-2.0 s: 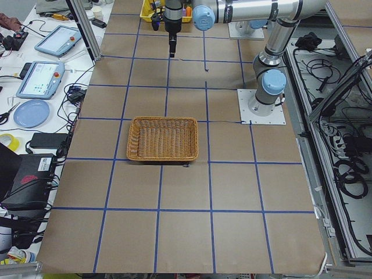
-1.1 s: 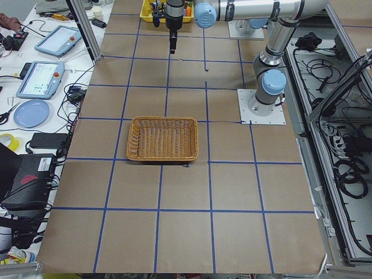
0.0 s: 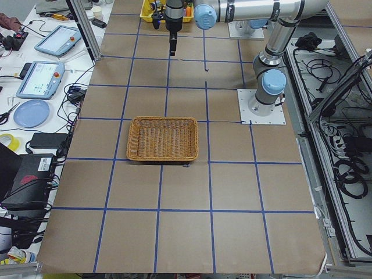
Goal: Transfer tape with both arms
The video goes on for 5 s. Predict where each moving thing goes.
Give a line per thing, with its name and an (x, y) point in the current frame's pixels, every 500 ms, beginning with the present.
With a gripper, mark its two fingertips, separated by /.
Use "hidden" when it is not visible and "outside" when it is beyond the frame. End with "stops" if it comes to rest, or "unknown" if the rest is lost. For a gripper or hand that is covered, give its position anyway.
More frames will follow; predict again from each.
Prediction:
yellow tape roll: hidden hidden hidden hidden hidden hidden hidden hidden hidden (147, 12) (143, 31)
robot's right gripper: outside outside outside outside outside (169, 3)/outside (172, 8)/(168, 4) (169, 4)/(168, 3) outside (140, 10)/(140, 8) (137, 36)/(136, 34)

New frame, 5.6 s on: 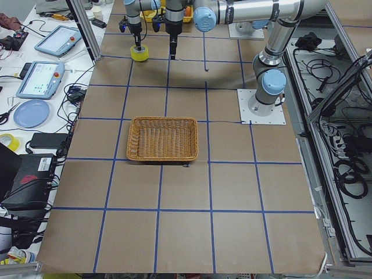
yellow tape roll: (139, 53) (140, 54) (140, 55) (140, 55) (140, 55) (140, 55) (140, 54) (141, 54) (139, 58) (136, 64) (146, 93)
robot's left gripper: (173, 60)/(173, 49) (172, 61)/(173, 50) (166, 65)/(167, 54) (145, 62)/(144, 49) (136, 58)/(136, 45) (139, 62)/(139, 50) (142, 65)/(142, 54) (142, 62)/(142, 58) (139, 58)/(139, 55) (136, 71)/(136, 68) (145, 103)/(145, 99)
robot's right gripper: (141, 51)/(141, 49) (140, 52)/(140, 46) (143, 29)/(143, 21) (161, 1)/outside outside outside stops

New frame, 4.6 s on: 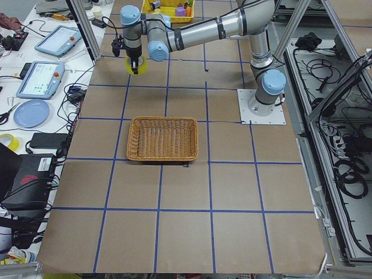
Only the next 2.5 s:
yellow tape roll: (136, 65) (148, 98) (155, 119) (161, 138) stops
robot's left gripper: (136, 74)/(136, 71) (147, 108)/(148, 104) (159, 138)/(159, 134) (160, 143)/(160, 134) (161, 126)/(161, 110) (162, 77)/(160, 63)

